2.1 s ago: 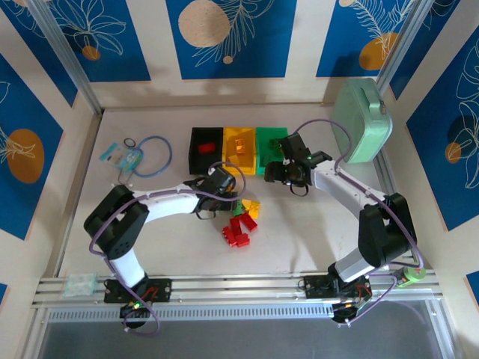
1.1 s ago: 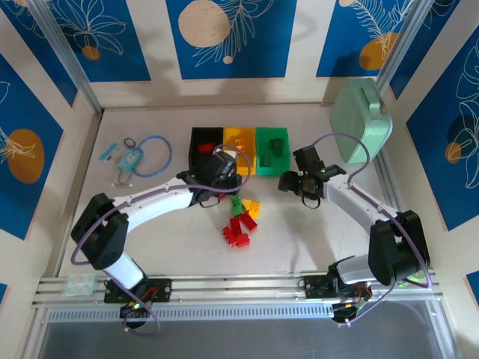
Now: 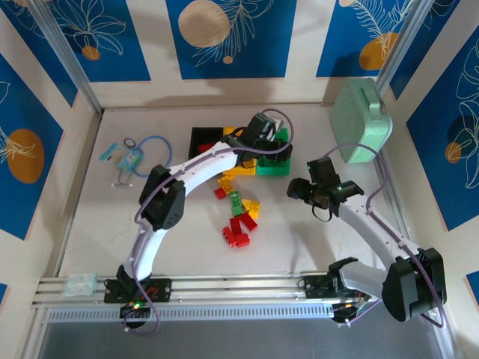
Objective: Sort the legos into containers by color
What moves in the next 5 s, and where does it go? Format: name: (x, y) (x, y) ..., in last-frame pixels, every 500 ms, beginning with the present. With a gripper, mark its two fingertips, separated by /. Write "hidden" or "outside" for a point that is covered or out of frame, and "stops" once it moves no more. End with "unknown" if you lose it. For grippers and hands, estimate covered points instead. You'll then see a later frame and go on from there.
long green lego brick: (237, 207) (237, 207) (237, 207) (237, 207) (237, 207) (242, 202) (259, 178) (273, 159) hidden hidden (269, 150)
robot's left gripper: (267, 144)/(287, 150) (245, 154)/(262, 160) (201, 204)/(214, 203) (192, 200)/(205, 199) (187, 207)/(201, 206) (187, 207)/(200, 206) (188, 209)/(201, 208) (188, 208)/(202, 207) (198, 208)/(211, 207) (214, 204)/(228, 205) (226, 198)/(240, 199)
robot's right gripper: (295, 190)/(314, 196) (286, 197)/(305, 200) (255, 194)/(272, 192) (235, 190)/(252, 187) (230, 197)/(243, 193) (233, 199)/(241, 197) (250, 172)/(257, 171) (270, 151)/(278, 152) (266, 144)/(285, 143) (267, 166)/(287, 165) (274, 174)/(293, 174)

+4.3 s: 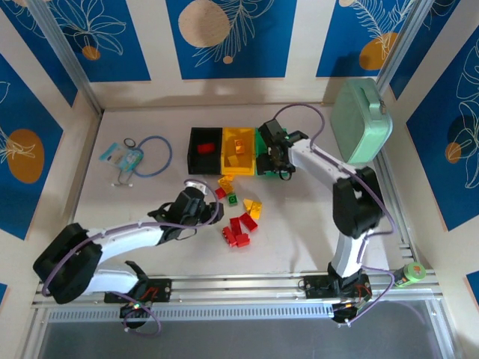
small green lego brick: (232, 199) hidden hidden hidden hidden hidden hidden hidden (273, 153) stops
robot's left gripper: (207, 207)/(221, 208) (223, 200)/(237, 201) (229, 196)/(242, 197) (231, 198)/(242, 200) (232, 199)/(240, 200) (250, 173)/(258, 175) (265, 150)/(273, 153) (261, 141)/(277, 146) (238, 157)/(254, 162) (198, 197)/(215, 200) (186, 197)/(203, 198)
robot's right gripper: (265, 170)/(285, 168) (273, 172)/(292, 172) (275, 176)/(294, 176) (280, 178)/(299, 179) (284, 180)/(302, 182) (290, 191)/(308, 195) (291, 195)/(308, 200) (290, 195)/(307, 199) (277, 200)/(296, 202) (254, 203)/(268, 201) (238, 207)/(251, 204)

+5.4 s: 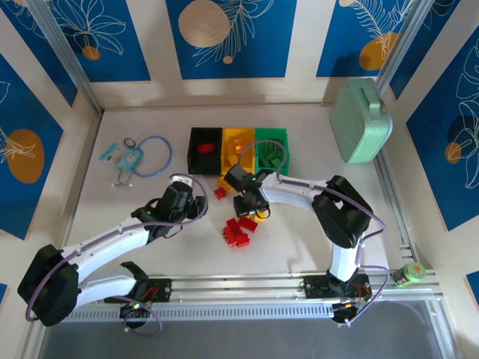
small yellow lego brick: (247, 211) hidden hidden hidden hidden hidden hidden (240, 160) stops
robot's left gripper: (185, 199)/(202, 200) (184, 200)/(201, 201) (184, 200)/(201, 201) (184, 199)/(201, 200) (183, 199)/(200, 199) (183, 199)/(200, 200) (189, 202)/(206, 204) (207, 186)/(227, 188) (215, 178)/(234, 181) (222, 176)/(234, 179) (223, 179)/(231, 181)
robot's right gripper: (244, 211)/(256, 207) (242, 214)/(255, 210) (242, 214)/(254, 211) (241, 212)/(251, 210) (239, 188)/(249, 187) (238, 153)/(250, 152) (239, 158)/(257, 156) (253, 172)/(272, 171) (264, 174)/(283, 174) (265, 177)/(284, 178) (266, 178)/(284, 179)

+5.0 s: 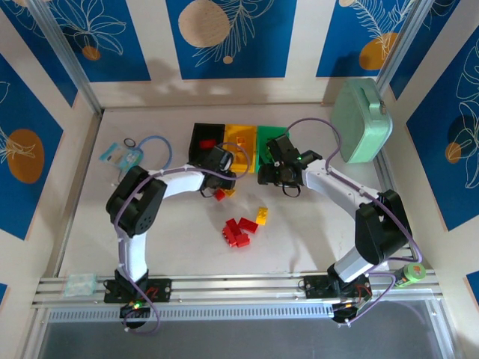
robot's left gripper: (223, 179)/(231, 181) (221, 179)/(229, 180) (233, 155)/(241, 156) (233, 143)/(252, 148) (213, 175)/(234, 180) (210, 186)/(231, 191) (214, 192)/(230, 195) (217, 194)/(227, 195) (221, 187)/(228, 188) (218, 177)/(237, 181) (216, 188)/(236, 192)
robot's right gripper: (266, 178)/(284, 179) (267, 182)/(285, 183) (270, 183)/(289, 184) (272, 183)/(291, 185) (273, 185)/(292, 187) (271, 187)/(291, 189) (271, 189)/(290, 191) (270, 190)/(289, 191) (270, 191)/(289, 193) stops

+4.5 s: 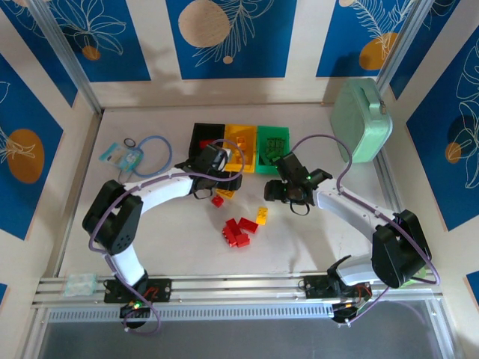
long yellow lego brick: (225, 192) hidden hidden hidden hidden hidden hidden (244, 151) (244, 151) hidden hidden
long yellow lego brick: (262, 215) (262, 215) (262, 215) (262, 215) (262, 215) (262, 215) (262, 215) (262, 215) (259, 208) (248, 170) (244, 150)
robot's left gripper: (218, 177)/(237, 181) (216, 189)/(236, 193) (219, 190)/(232, 192) (218, 191)/(231, 193) (231, 156)/(244, 158) (230, 143)/(250, 146) (212, 162)/(234, 165) (191, 175)/(215, 177) (179, 186)/(203, 187) (169, 197)/(193, 196) (173, 207)/(196, 207)
robot's right gripper: (271, 194)/(291, 195) (271, 194)/(291, 195) (271, 194)/(291, 196) (272, 194)/(291, 196) (272, 198)/(291, 199) (271, 200)/(290, 201) (266, 205)/(286, 206) (255, 212)/(272, 213) (257, 210)/(266, 210) (245, 168)/(253, 168) (234, 135)/(252, 135)

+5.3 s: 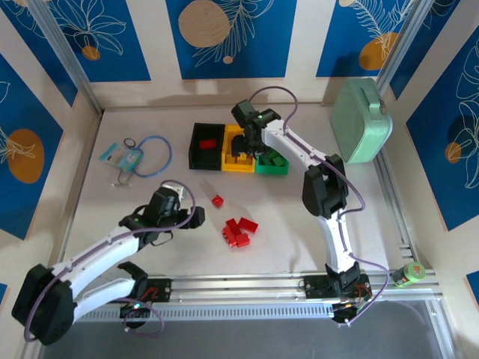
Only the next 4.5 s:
small red lego brick: (217, 201) (217, 201) hidden hidden hidden (210, 157) hidden (210, 156) stops
long red lego brick: (229, 236) (229, 236) (229, 236) (229, 236) (229, 236) (229, 236) (229, 236) (229, 236) (223, 238) (215, 236)
robot's left gripper: (179, 212)/(200, 213) (196, 202)/(215, 205) (209, 199)/(224, 202) (213, 201)/(221, 203) (201, 165)/(208, 165) (198, 147)/(218, 148) (185, 157)/(207, 158) (178, 178)/(199, 178) (176, 182)/(197, 182) (173, 182)/(195, 181)
robot's right gripper: (240, 154)/(258, 152) (253, 174)/(272, 174) (267, 190)/(285, 192) (269, 195)/(287, 198) (260, 204)/(278, 205) (257, 208)/(275, 208) (253, 220)/(271, 217) (243, 241)/(258, 235) (233, 240)/(249, 234) (223, 227)/(238, 223)

